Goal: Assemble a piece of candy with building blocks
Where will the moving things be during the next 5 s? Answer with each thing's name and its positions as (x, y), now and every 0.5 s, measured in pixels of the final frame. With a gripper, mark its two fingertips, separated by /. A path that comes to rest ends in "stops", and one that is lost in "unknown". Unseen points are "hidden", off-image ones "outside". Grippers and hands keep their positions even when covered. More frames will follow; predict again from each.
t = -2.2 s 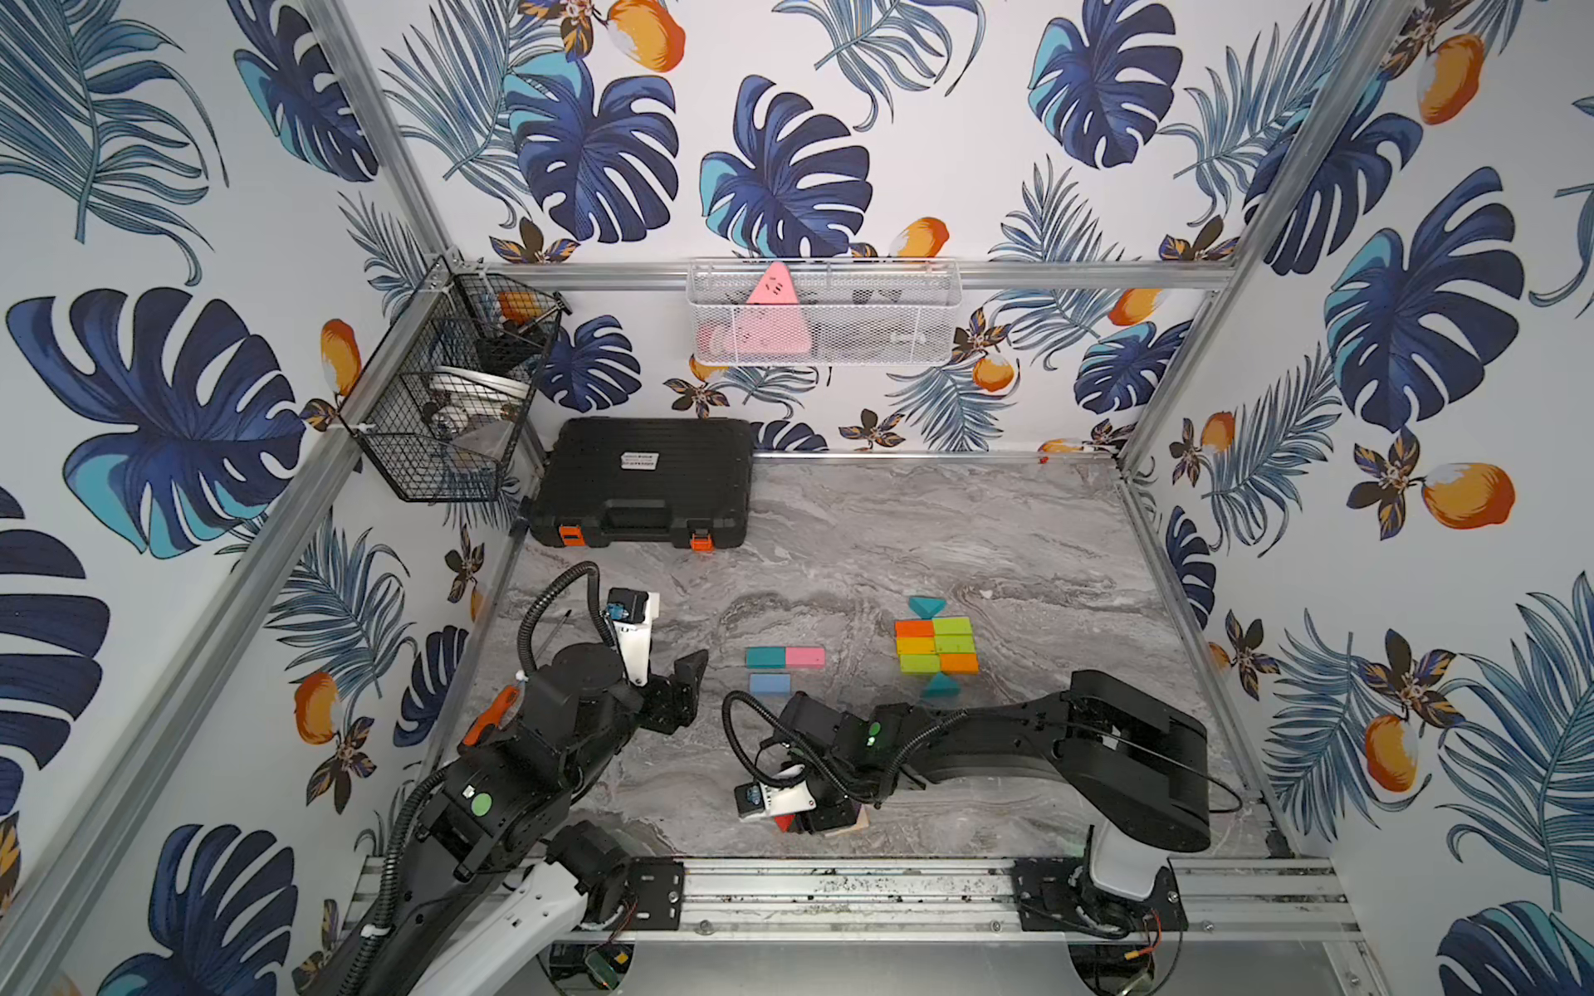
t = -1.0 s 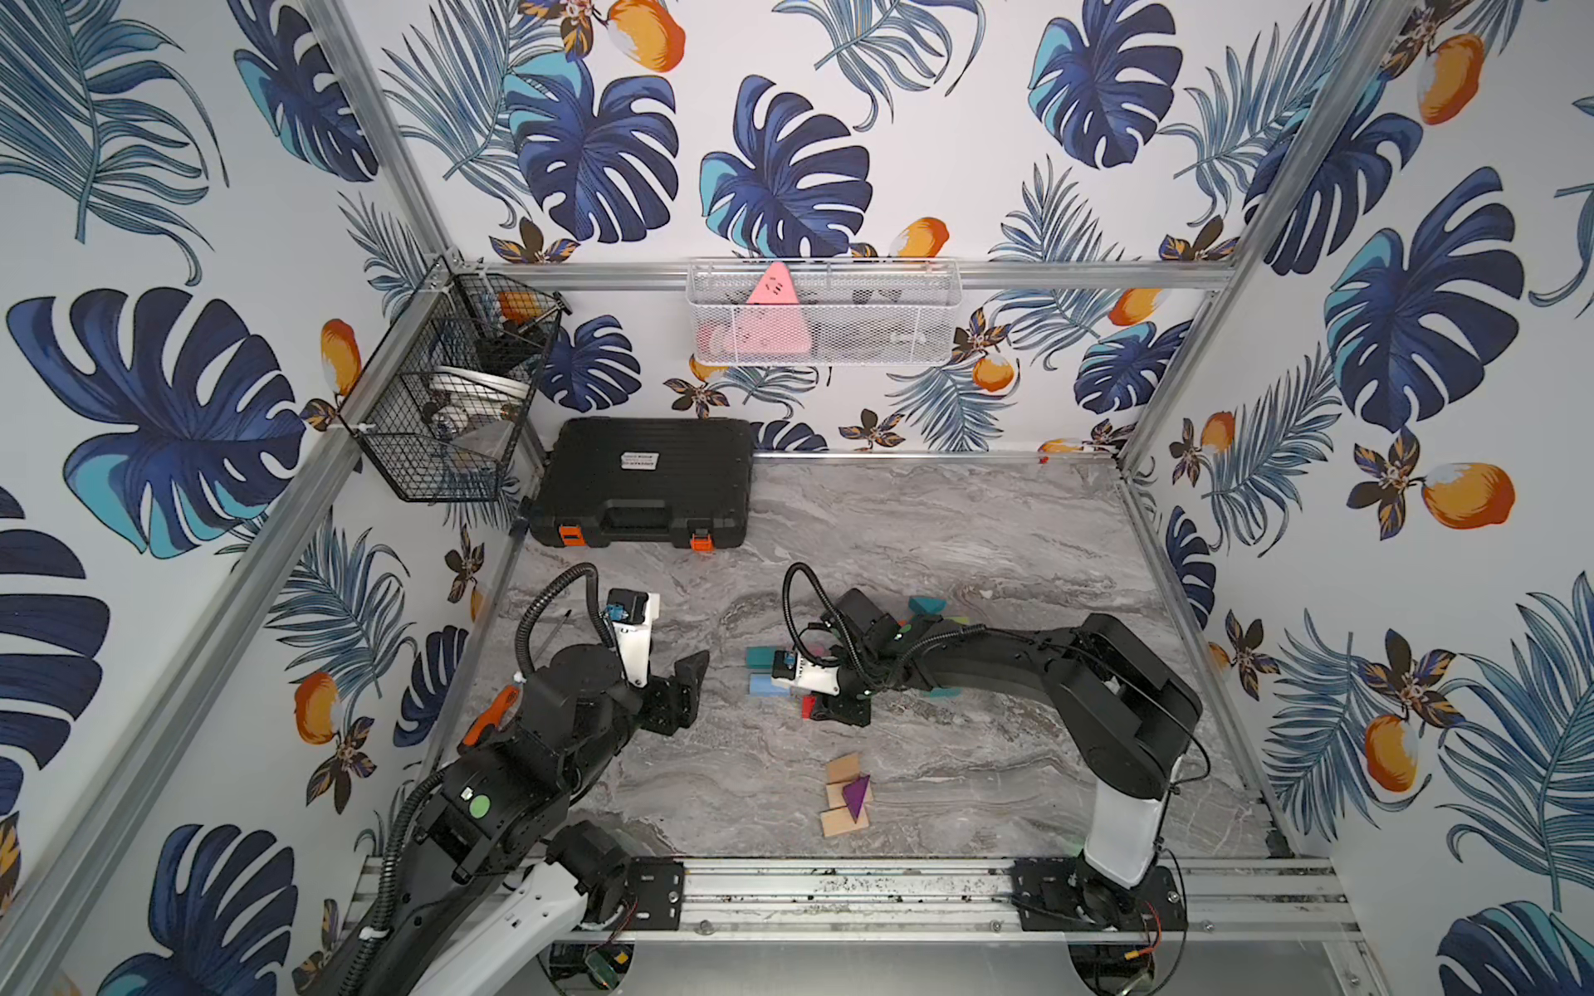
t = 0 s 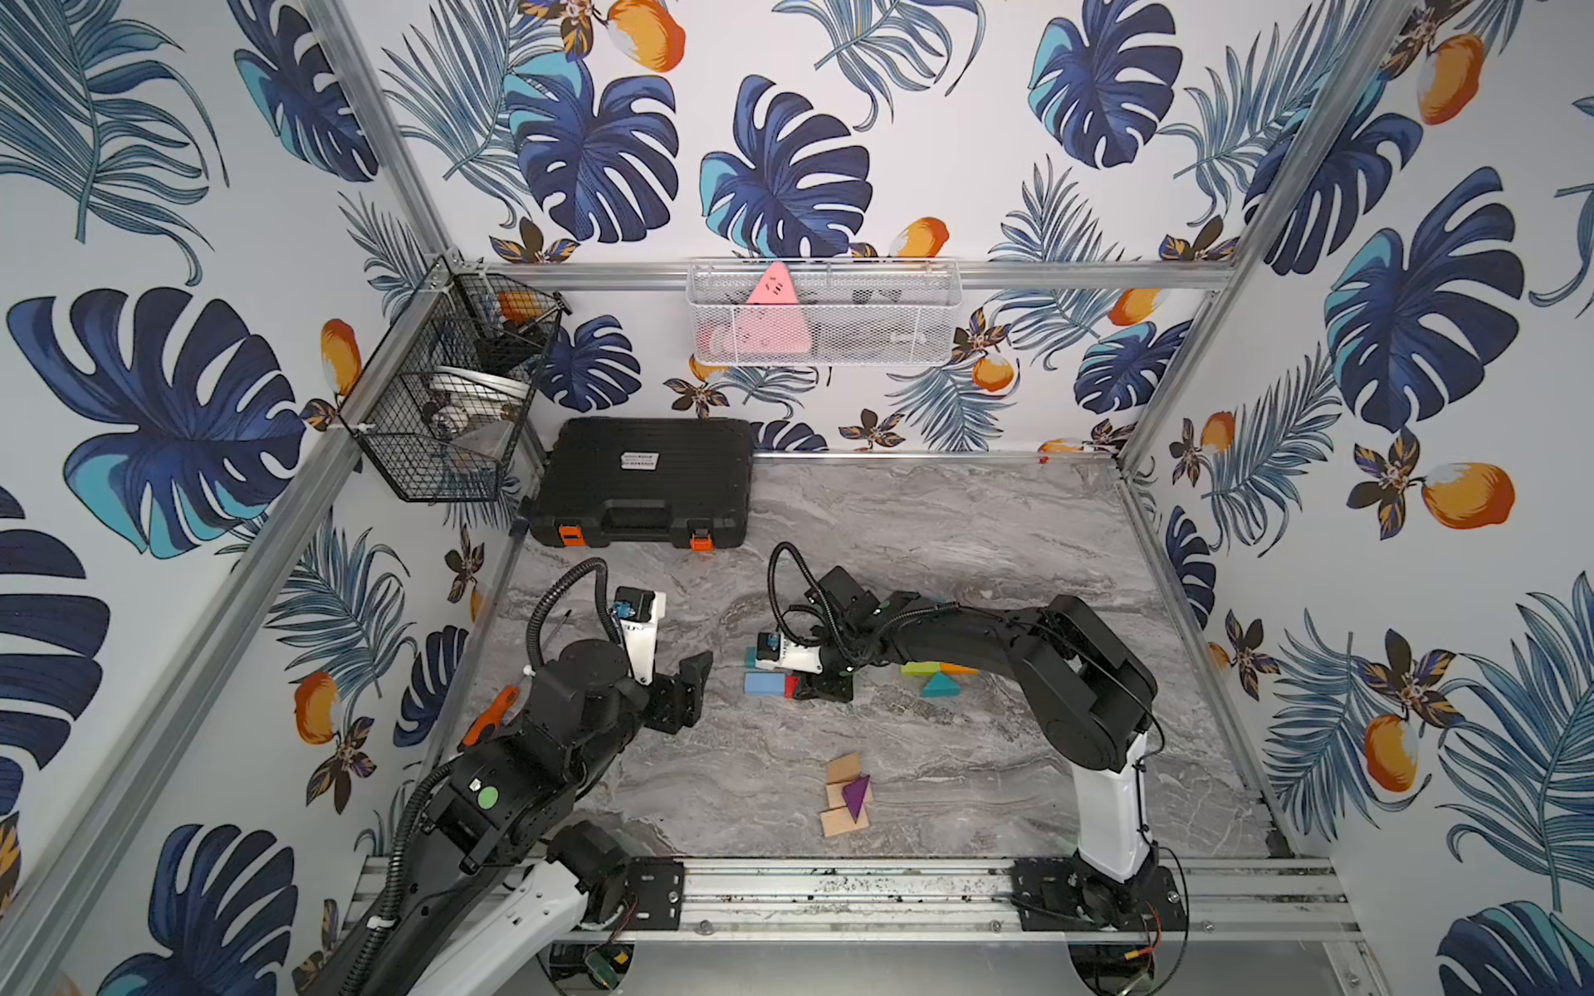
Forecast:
purple triangular block: (854, 794) (854, 794) (854, 794) (854, 794) (854, 794) (854, 794) hidden hidden hidden (807, 735) (807, 735)
robot's left gripper: (659, 644)/(712, 657) (660, 644)/(713, 657) (660, 644)/(714, 657) (730, 674)/(769, 688) (795, 768)/(846, 809) (823, 774)/(873, 821) (846, 778)/(876, 809) (824, 770)/(851, 793) (781, 734)/(811, 747) (778, 683)/(815, 697) (723, 678)/(764, 696)
robot's right gripper: (797, 696)/(797, 677) (795, 698)/(795, 673) (807, 699)/(810, 661) (855, 687)/(881, 650) (882, 676)/(920, 649) (885, 670)/(925, 645) (885, 669)/(925, 644) (880, 670)/(920, 644) (876, 673)/(915, 646) (838, 696)/(863, 658) (851, 800)/(854, 754)

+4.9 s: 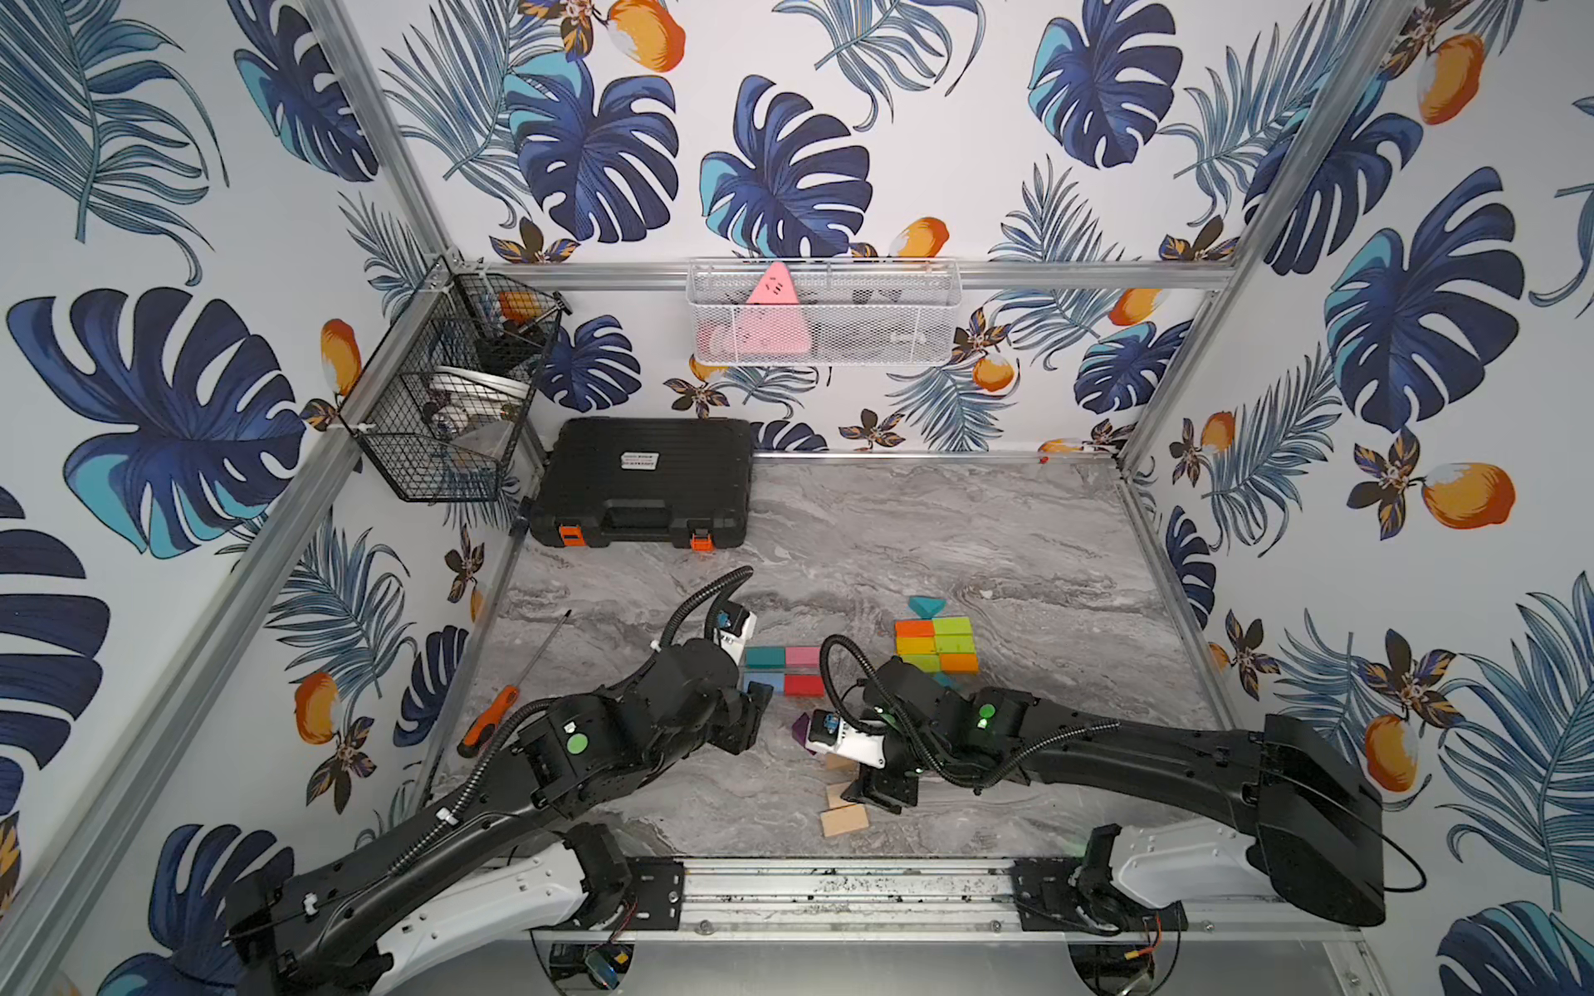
tan rectangular block: (847, 792) (847, 792) (847, 792) hidden hidden hidden (807, 725) (768, 719) stops
robot's left gripper: (731, 674)/(771, 691) (715, 684)/(756, 704) (714, 684)/(756, 705) (713, 683)/(756, 705) (710, 682)/(753, 703) (692, 676)/(737, 697) stops
robot's right gripper: (844, 795)/(849, 747) (874, 815)/(874, 772) (871, 819)/(869, 774) (843, 825)/(840, 784) (854, 818)/(853, 795) (848, 788)/(848, 765) (804, 738)/(806, 718) (744, 715)/(746, 696) (749, 733)/(750, 715) (754, 724)/(755, 706) (759, 715)/(761, 697)

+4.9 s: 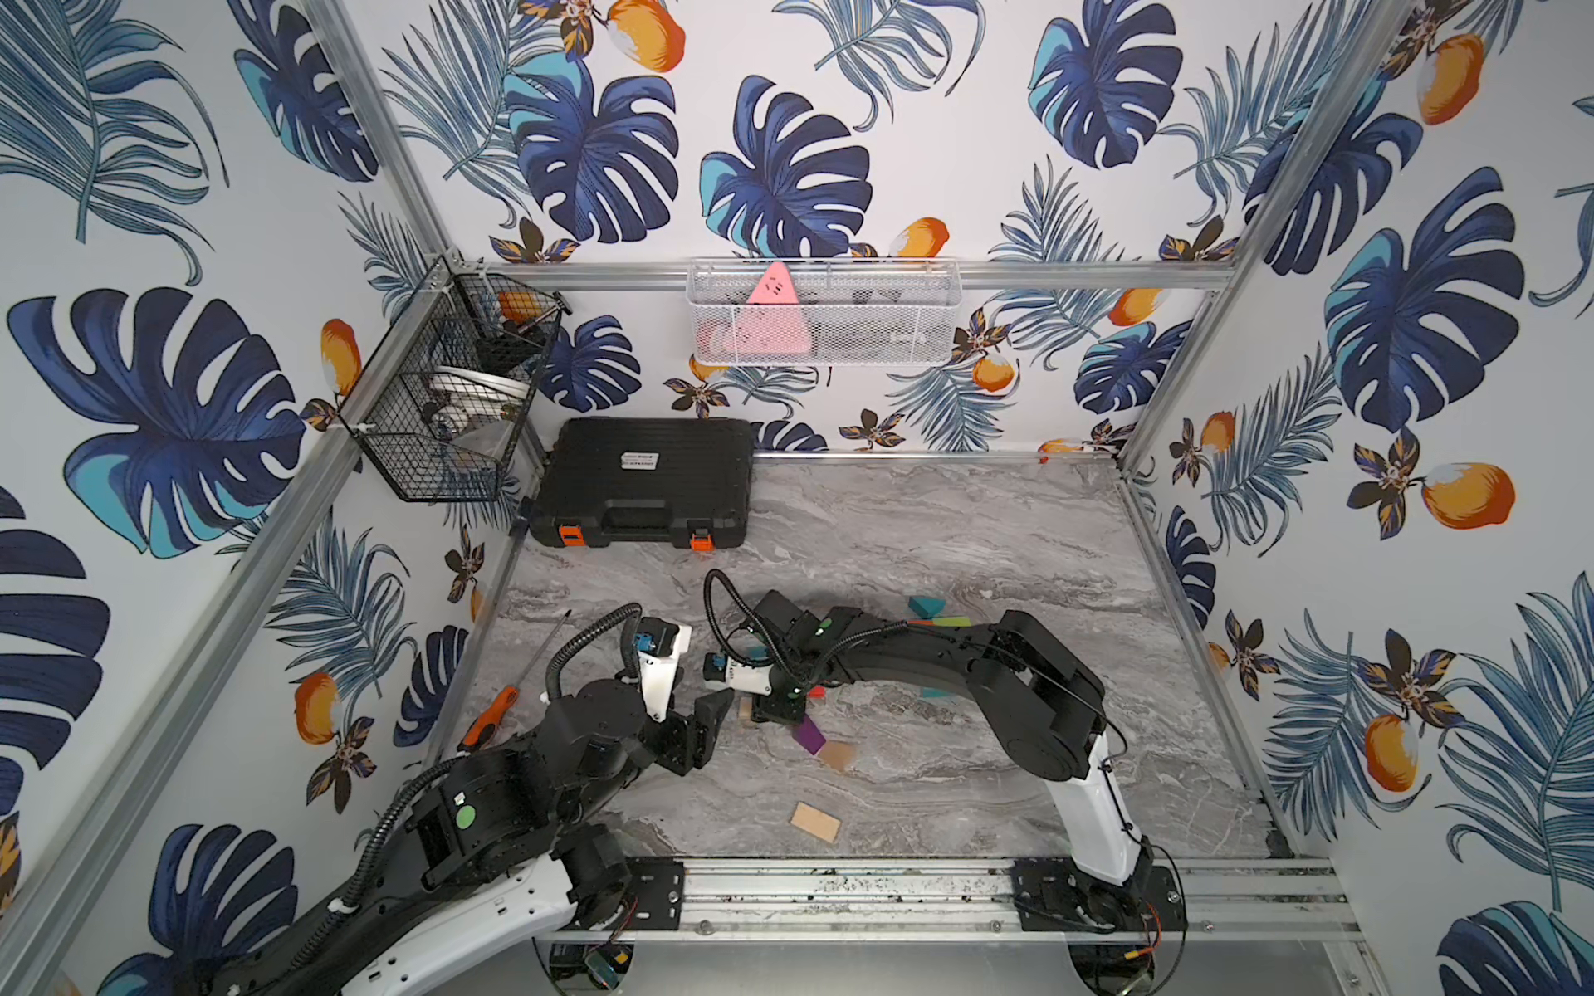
robot's left gripper: (685, 673)/(733, 694) (685, 673)/(734, 694) (686, 673)/(734, 694) (686, 674)/(735, 695) (687, 674)/(739, 697) (694, 677)/(746, 700) (743, 745)/(793, 764) (786, 782)/(830, 832) (780, 789)/(825, 840) (767, 801)/(809, 851) (786, 792)/(830, 842)
robot's right gripper: (757, 717)/(759, 699) (761, 714)/(763, 696) (759, 717)/(761, 699) (756, 720)/(758, 700) (756, 723)/(759, 693) (795, 695)/(805, 662) (880, 670)/(912, 641) (908, 658)/(946, 636) stops

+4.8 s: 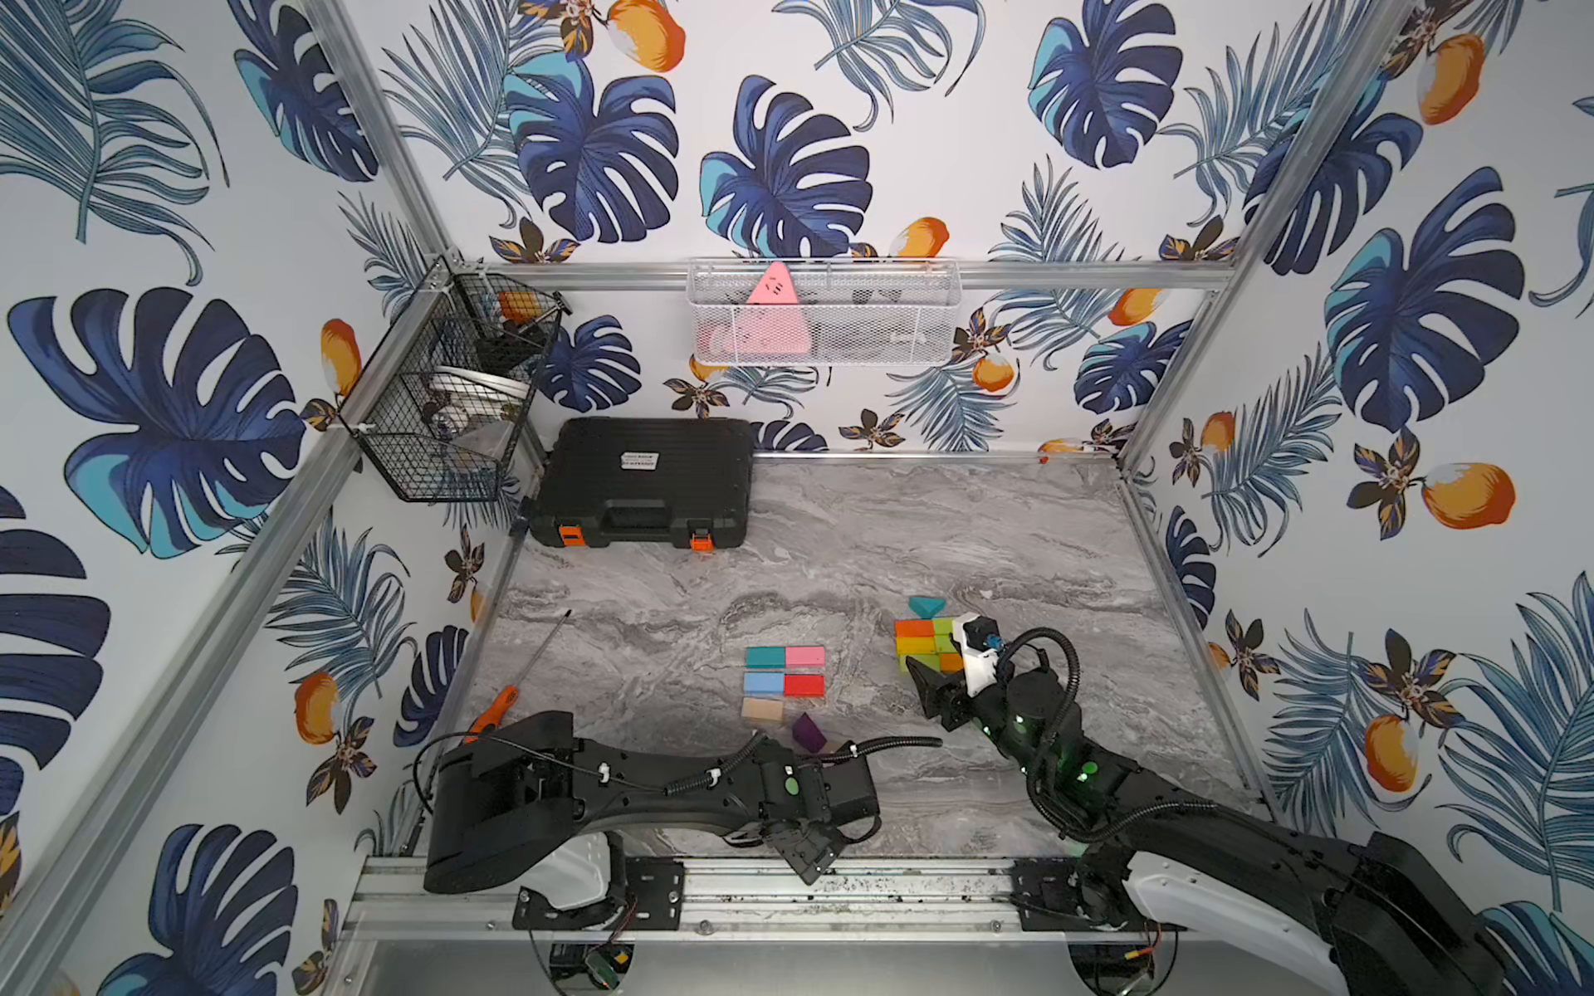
robot's left gripper: (777, 802)/(820, 852) (788, 785)/(831, 831) (800, 808)/(832, 842) (806, 809)/(832, 837) (805, 819)/(823, 838) (815, 799)/(830, 817) (767, 755)/(785, 770) (768, 735)/(786, 748) (781, 729)/(798, 741) (767, 714)/(785, 726) (780, 713)/(797, 724)

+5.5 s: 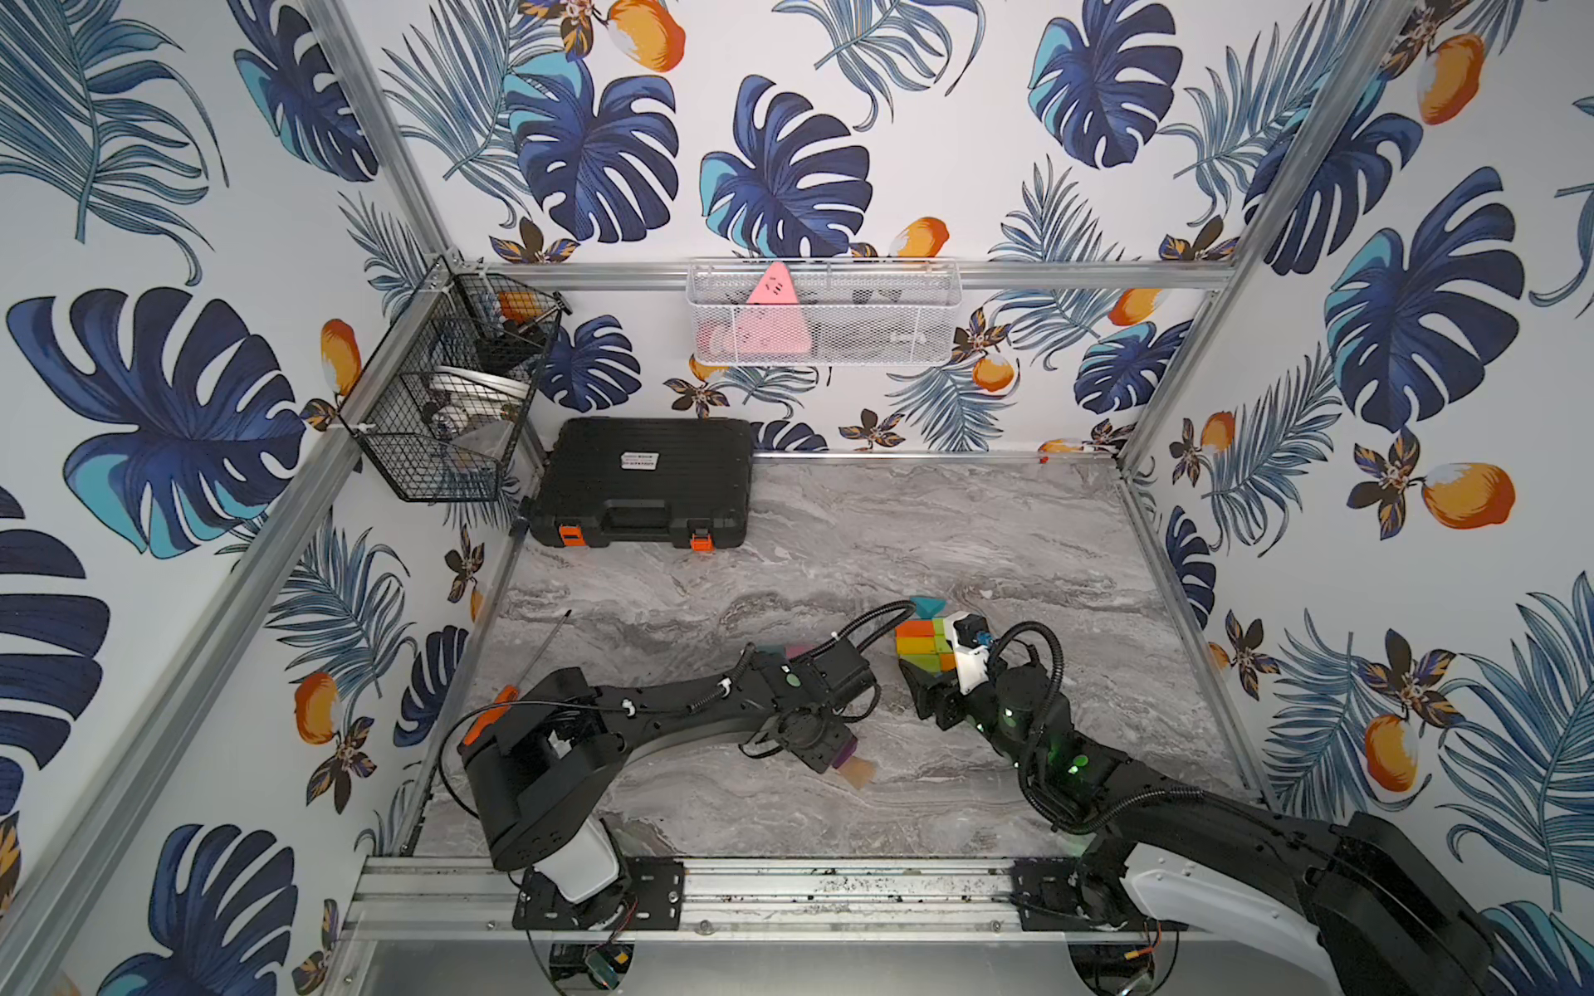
robot's left gripper: (810, 733)/(826, 746) (812, 715)/(823, 734) (814, 709)/(820, 729) (812, 712)/(817, 732) (809, 712)/(814, 731) (806, 701)/(813, 729) (762, 657)/(788, 684) (735, 706)/(768, 720) (724, 734)/(758, 741) stops
robot's right gripper: (902, 661)/(946, 638) (908, 658)/(954, 637) (907, 660)/(954, 639) (907, 659)/(953, 638) (906, 660)/(952, 638) (904, 661)/(950, 639) (890, 655)/(933, 629) (842, 697)/(878, 664) (816, 727)/(852, 688) (815, 739)/(849, 701) (817, 739)/(851, 704)

